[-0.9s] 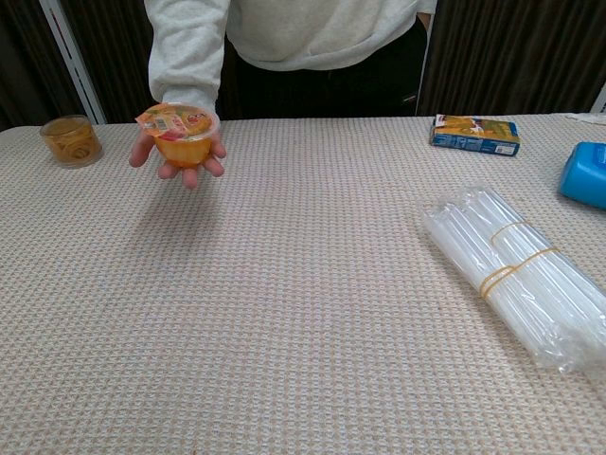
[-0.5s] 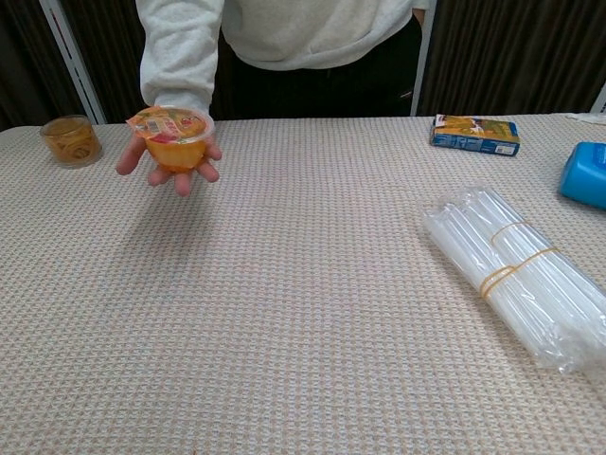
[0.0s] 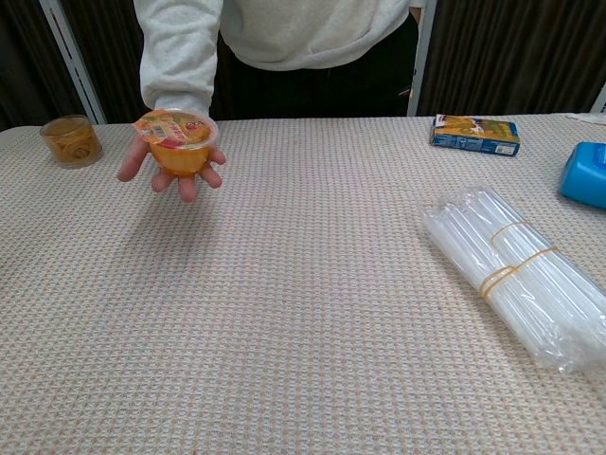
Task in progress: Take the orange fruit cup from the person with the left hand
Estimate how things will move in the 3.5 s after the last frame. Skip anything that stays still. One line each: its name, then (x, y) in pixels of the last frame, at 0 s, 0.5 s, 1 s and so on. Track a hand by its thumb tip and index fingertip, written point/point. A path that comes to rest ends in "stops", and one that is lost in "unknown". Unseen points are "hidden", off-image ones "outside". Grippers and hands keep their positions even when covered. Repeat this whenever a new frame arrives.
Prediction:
orange fruit cup: (178, 141) (178, 142) (174, 140) (162, 149) (169, 118) (104, 99) (37, 246) (96, 289)
left robot hand: outside (72, 155)/(109, 78) (169, 158)/(199, 99) (177, 181)/(200, 133) (195, 150)/(207, 83) (134, 138)/(158, 88) (53, 290)/(89, 234) (81, 318)/(137, 224)
human hand: (123, 178)/(157, 189) (121, 180)/(156, 191) (116, 178)/(150, 186) (106, 181)/(134, 195) (115, 181)/(151, 197) (115, 178)/(151, 194) (112, 175)/(146, 191) (110, 174)/(143, 191)

